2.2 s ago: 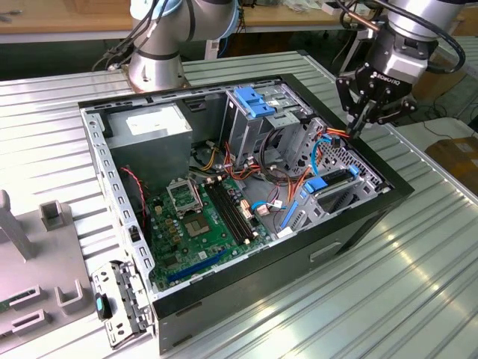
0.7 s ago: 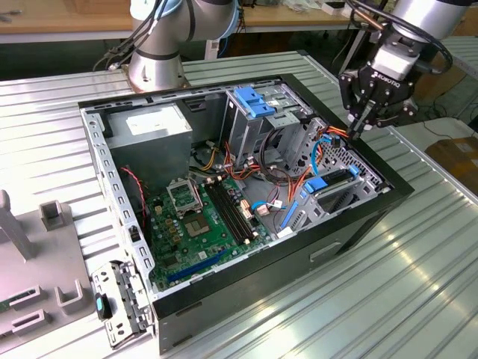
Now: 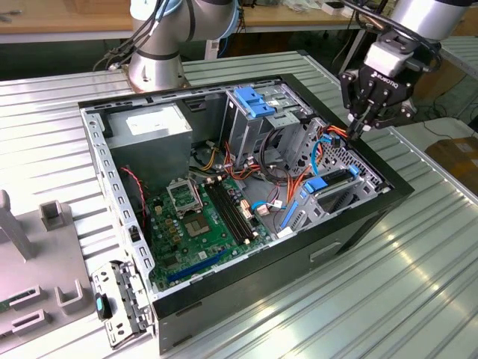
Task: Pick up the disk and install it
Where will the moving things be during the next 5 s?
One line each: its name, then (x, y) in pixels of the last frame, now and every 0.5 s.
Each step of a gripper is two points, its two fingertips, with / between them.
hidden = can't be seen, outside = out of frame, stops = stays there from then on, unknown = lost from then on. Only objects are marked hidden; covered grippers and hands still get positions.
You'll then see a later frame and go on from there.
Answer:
multicolored SATA power cable: (320, 152) (320, 152) (320, 152) (320, 154) (321, 157) (320, 160) (319, 162) (319, 163) stops
gripper: (353, 132)/(356, 134) (353, 133)/(356, 135) (354, 133)/(356, 136) (356, 136)/(359, 138) (356, 143)/(359, 145) (349, 146)/(352, 149) (351, 150)/(354, 153) (352, 153)/(355, 156) (347, 158)/(350, 160) (347, 158)/(349, 161) (345, 161)/(348, 164)

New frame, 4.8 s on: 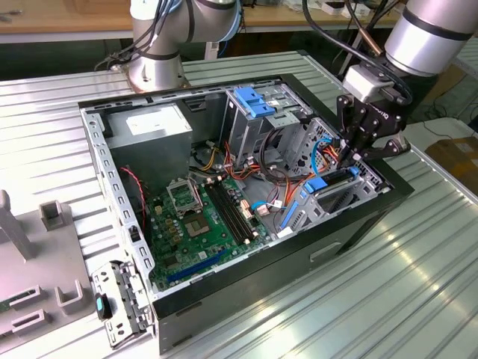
gripper: (346, 160)/(349, 163) (346, 163)/(349, 165) (345, 164)/(348, 167) (345, 165)/(347, 168) (342, 166)/(345, 168) (346, 163)/(346, 163) (346, 163)/(346, 163) (346, 163)/(346, 163) (347, 161)/(347, 161) (352, 151)/(352, 152) (350, 147)/(350, 148)

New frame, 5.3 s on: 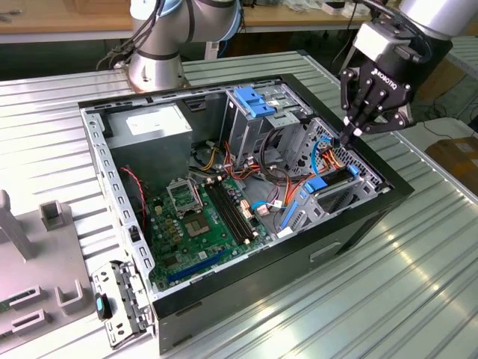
gripper: (349, 141)/(349, 141) (344, 136)/(344, 136) (338, 134)/(345, 140) (332, 125)/(353, 144) (328, 127)/(348, 144) (333, 137)/(341, 143) (335, 140)/(338, 142) (336, 141)/(338, 144) (341, 149)/(344, 151) (339, 153)/(341, 155) (340, 156)/(342, 159)

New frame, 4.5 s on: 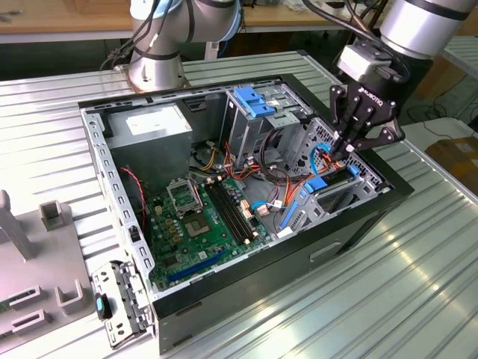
gripper: (339, 153)/(341, 155) (340, 156)/(342, 159) (339, 158)/(342, 161) (340, 162)/(342, 165) stops

